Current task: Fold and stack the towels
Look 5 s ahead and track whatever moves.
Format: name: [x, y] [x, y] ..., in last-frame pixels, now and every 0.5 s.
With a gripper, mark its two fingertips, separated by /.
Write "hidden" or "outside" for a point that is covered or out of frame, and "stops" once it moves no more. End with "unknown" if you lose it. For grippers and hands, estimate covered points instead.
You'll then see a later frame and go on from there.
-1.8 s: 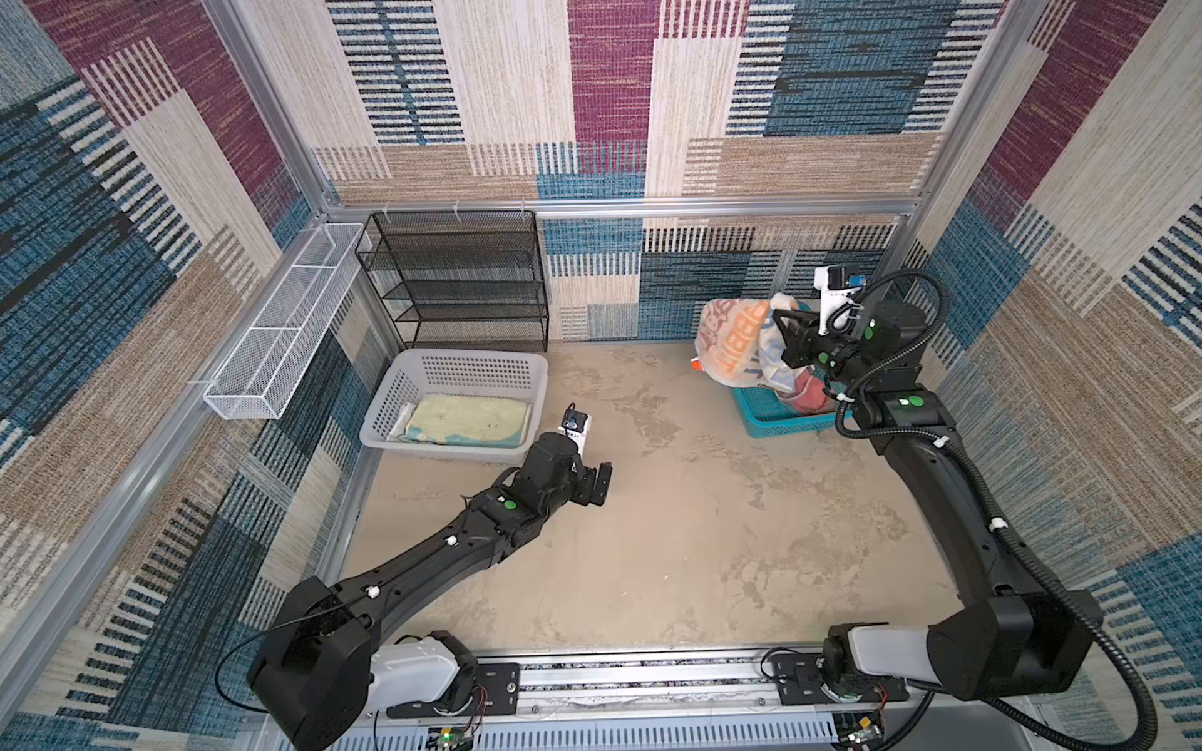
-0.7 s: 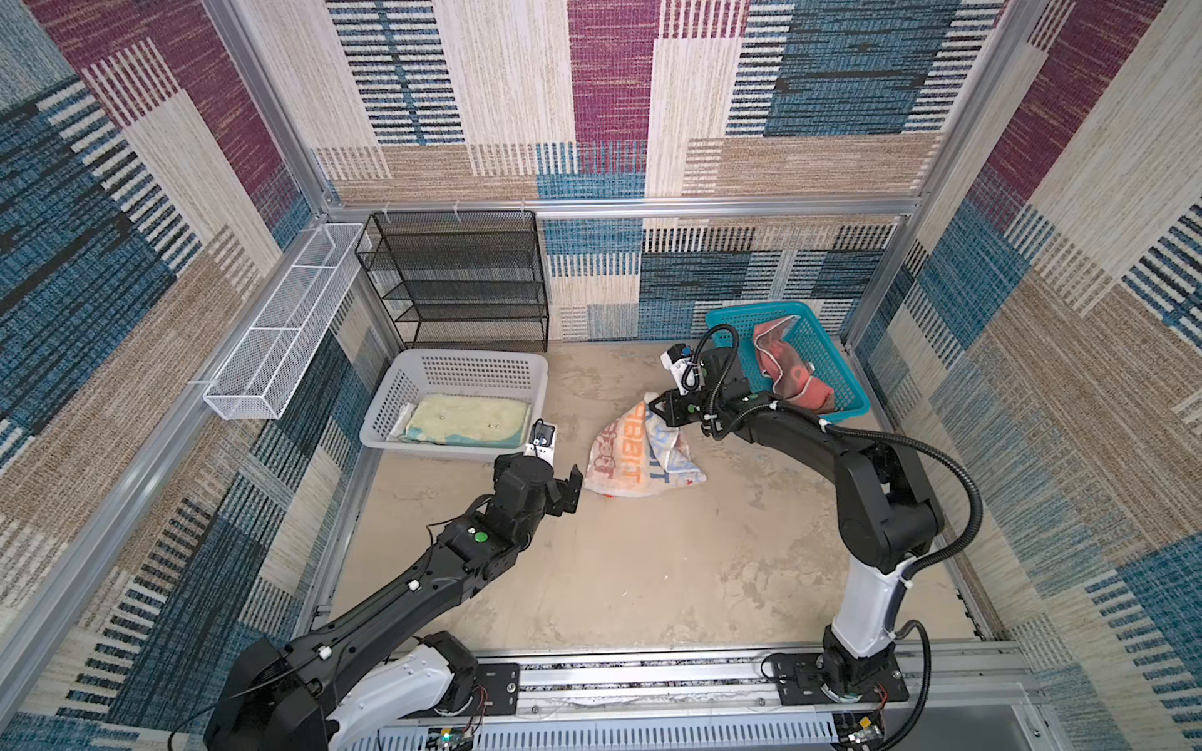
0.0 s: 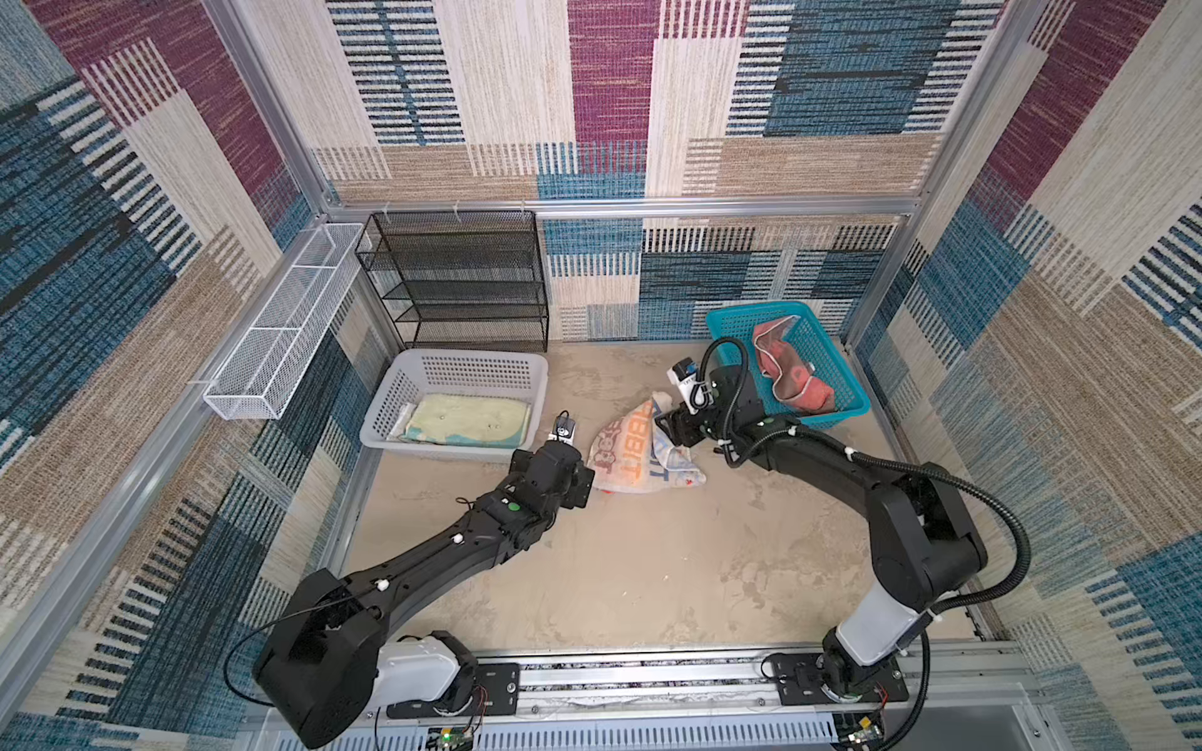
robot's left gripper: [533, 456]/[581, 469] [530, 458]/[578, 470] [527, 458]/[576, 469] [534, 455]/[582, 470] [534, 453]/[582, 469] [534, 454]/[582, 470] [548, 449]/[593, 473] [576, 445]/[608, 482] [585, 437]/[609, 467] [607, 450]/[608, 451] [610, 441]/[612, 443]
robot's right gripper: [657, 421]/[680, 408] [632, 484]/[646, 467] [629, 486]/[635, 477] [628, 478]/[630, 476] [620, 493]/[630, 478] [621, 482]/[622, 482] [636, 447]/[637, 447] [640, 446]/[640, 445] [644, 451]/[645, 450] [644, 448]/[644, 448] [645, 460]/[650, 456]

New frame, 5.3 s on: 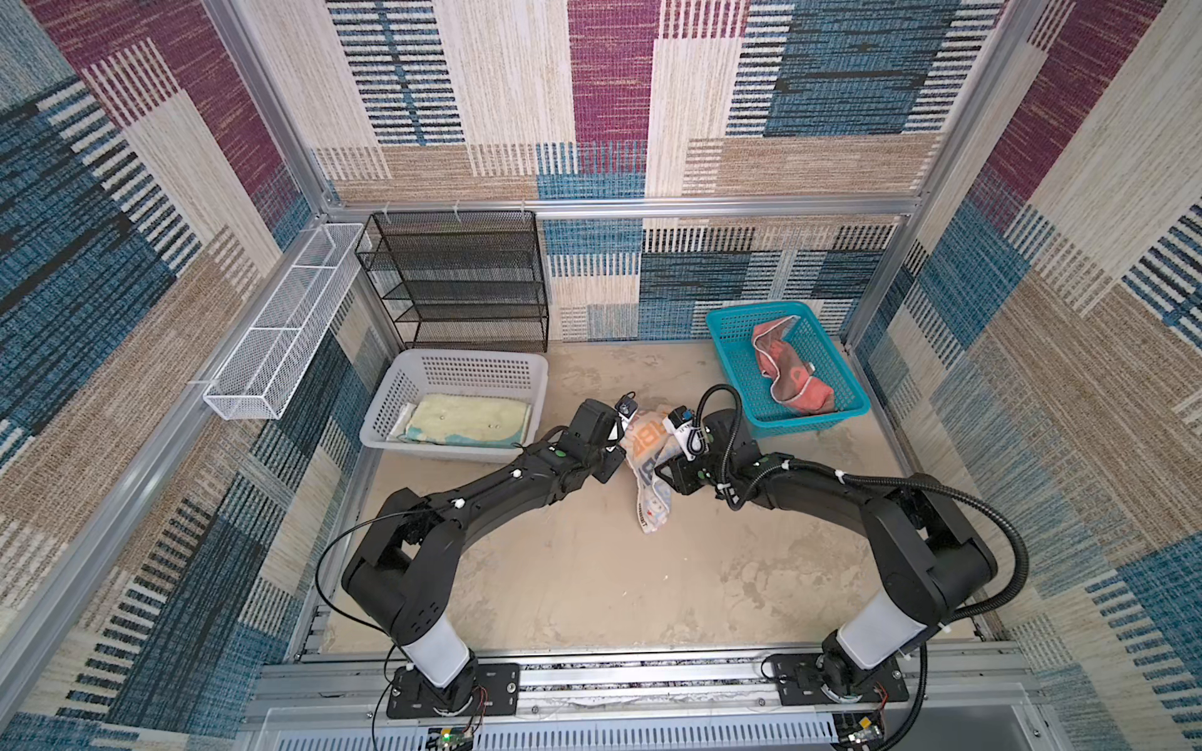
striped RABBIT towel: [650, 462] [654, 458] [654, 458] [651, 457] [643, 445] [648, 422] [646, 428] [637, 440] [647, 446] [652, 436] [646, 432]
robot's left gripper: [606, 442]/[608, 444] [604, 443]/[606, 445] [603, 444]/[605, 446] [602, 441]/[604, 443] [599, 412]/[601, 414] [597, 356]/[599, 358] [581, 359]/[583, 360] [570, 383]/[573, 385] [578, 357]/[580, 358] [591, 348]/[593, 349] [582, 341]/[585, 342]
robot's right gripper: [655, 472]/[668, 465] [634, 519]/[650, 505] [638, 525]/[656, 511] [646, 520]/[647, 519] [676, 437]/[677, 437] [705, 354]/[706, 353] [713, 342]/[714, 341] [717, 362]/[718, 360] [704, 352]/[705, 351] [702, 354]/[703, 353] [704, 344]/[705, 343]

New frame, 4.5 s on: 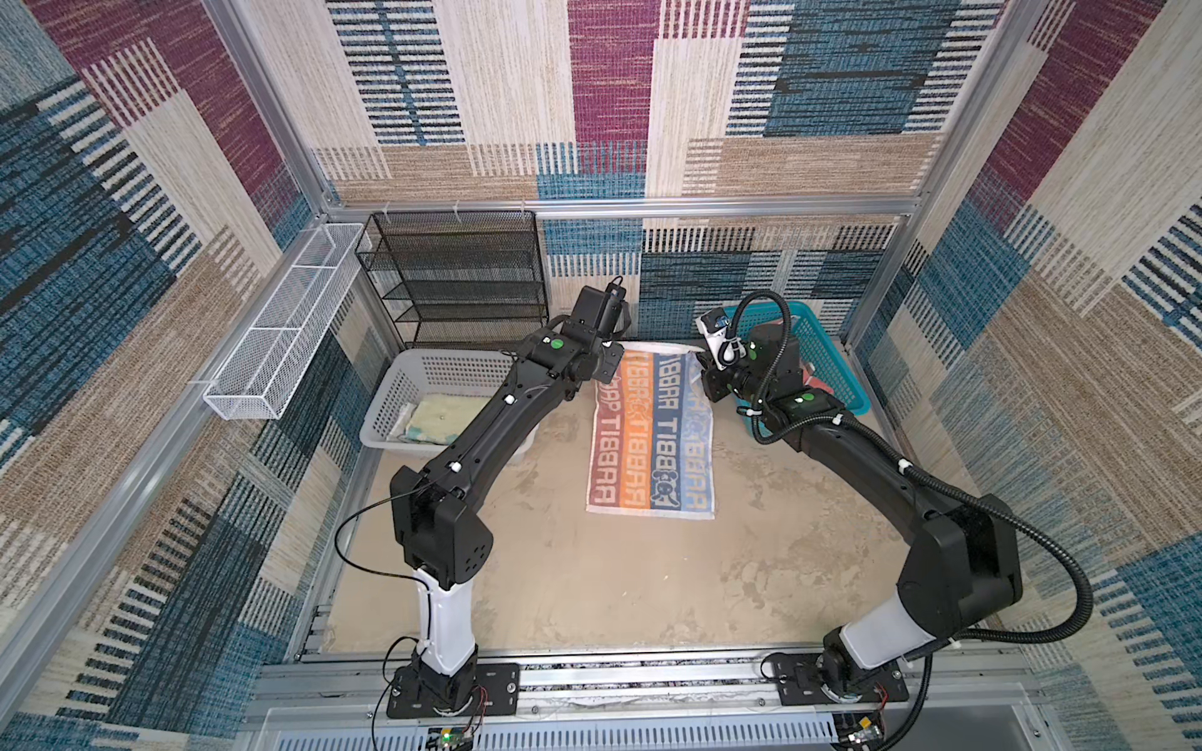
striped RABBIT towel: [652, 432] [645, 432] [639, 432] [642, 446] [646, 436] [646, 442] [646, 443] [646, 438] [646, 437] [646, 452] [646, 470]
robot's left gripper: [591, 348]/[593, 349] [581, 343]/[584, 344] [566, 375]/[569, 377] [573, 361]/[576, 362] [590, 346]/[592, 346] [591, 360]/[593, 361] [585, 364]/[587, 365] [586, 360]/[588, 361] [590, 356]/[592, 357] [591, 389]/[593, 390] [590, 438]/[592, 438]
robot's right gripper: [702, 354]/[703, 353] [704, 346]/[705, 345] [715, 371]/[716, 369] [708, 354]/[709, 353] [700, 359]/[700, 358] [697, 368]/[698, 368] [702, 384]/[705, 382] [705, 369]/[706, 369] [707, 355]/[708, 354] [711, 392]/[712, 391] [709, 456]/[710, 455]

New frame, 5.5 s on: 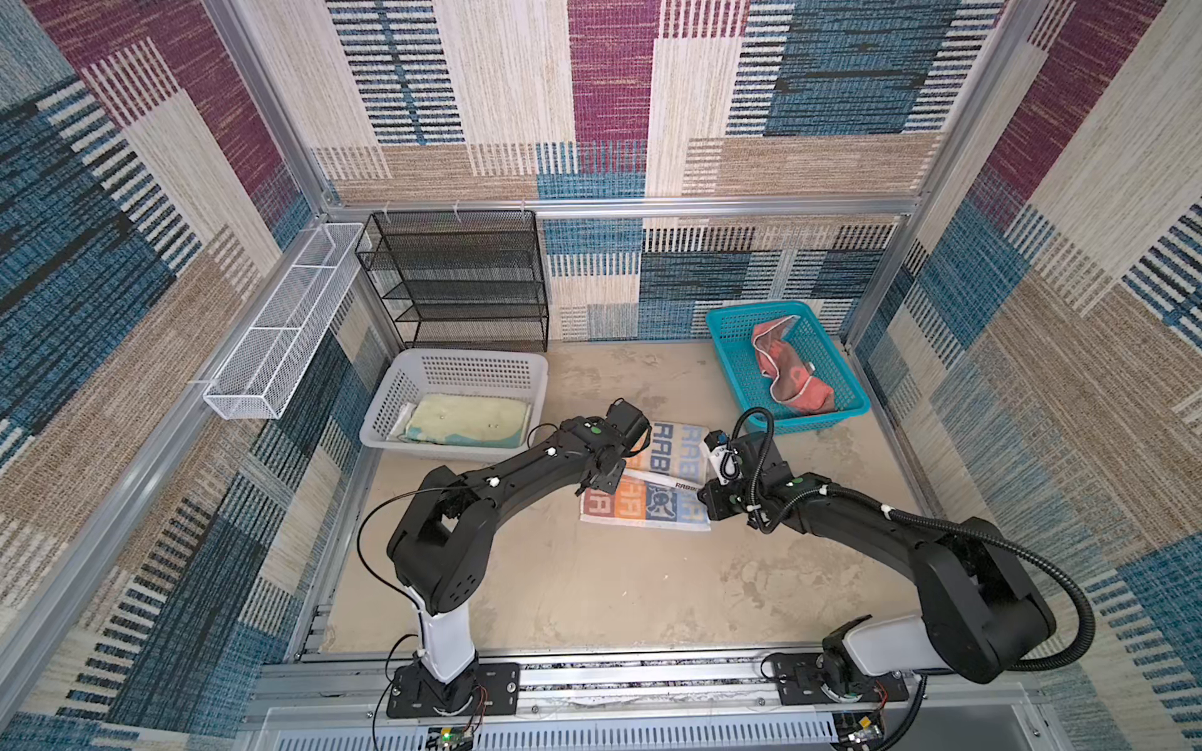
robot's left gripper: [587, 471]/[589, 471] [580, 491]/[583, 493] [575, 500]/[587, 508] [570, 510]/[587, 520] [564, 516]/[582, 527] [553, 515]/[574, 525] [555, 481]/[580, 489] [574, 428]/[600, 434] [584, 414]/[609, 420] [587, 425]/[607, 429] [595, 428]/[598, 429]
robot's right gripper: [702, 497]/[703, 497] [699, 521]/[709, 518] [686, 493]/[703, 489] [679, 487]/[694, 483] [682, 498]/[682, 498] [690, 526]/[693, 524] [690, 493]/[707, 489] [689, 445]/[709, 446] [691, 438]/[711, 439] stops

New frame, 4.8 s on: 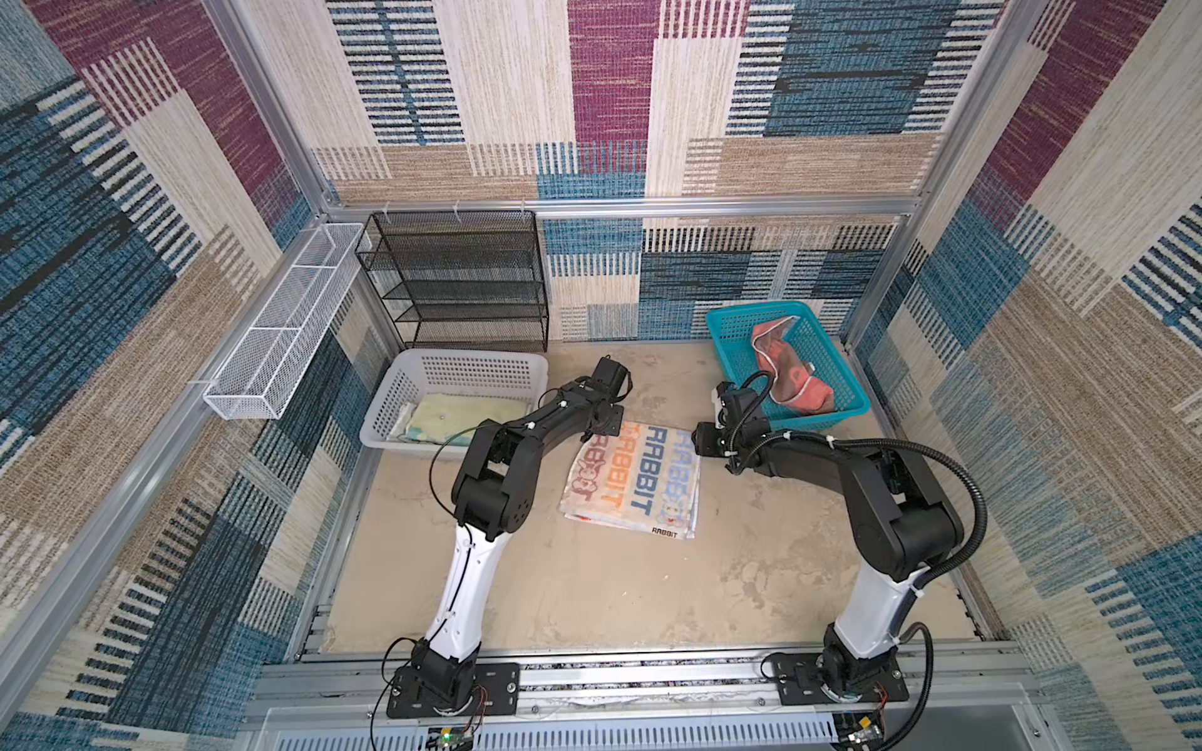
striped RABBIT towel: [633, 479] [635, 492] [635, 495] [635, 496] [639, 493] [638, 476] [635, 452] [644, 466] stops
robot's left gripper: [598, 425]/[601, 426] [581, 449]/[583, 449] [577, 454]/[580, 455] [577, 454]/[580, 455] [576, 458]/[578, 458] [578, 416]/[581, 416] [580, 425]/[583, 426] [592, 463]/[595, 464] [581, 480]/[601, 487] [566, 486]/[598, 496] [558, 493]/[603, 491]
robot's right gripper: [693, 437]/[713, 438] [686, 433]/[704, 433] [673, 437]/[689, 437] [670, 433]/[679, 432] [675, 433]/[676, 433] [679, 390]/[679, 390] [684, 397]/[685, 397] [694, 433]/[695, 433] [696, 459]/[700, 459] [701, 460]/[712, 459] [678, 453]/[689, 452]

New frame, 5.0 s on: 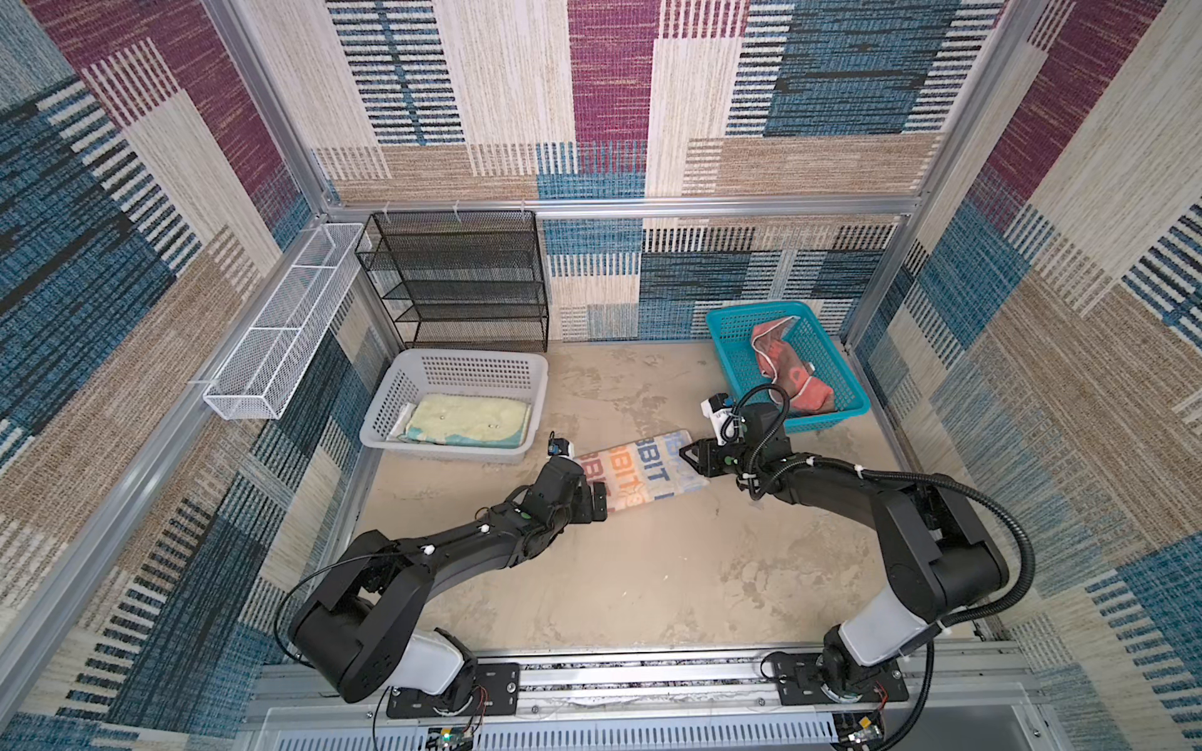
striped RABBIT towel: [639, 471] [639, 471] [641, 471] [628, 463] [605, 450] [552, 430] [518, 410] [485, 418] [468, 419] stops
robot's left gripper: [559, 492]/[603, 491] [560, 499]/[602, 493] [594, 483]/[617, 480] [606, 477]/[610, 477] [575, 435]/[580, 435] [528, 389]/[532, 390] [468, 369]/[473, 371] [459, 388]/[462, 390] [443, 387]/[468, 405] [429, 366]/[469, 388] [505, 399]/[550, 414]

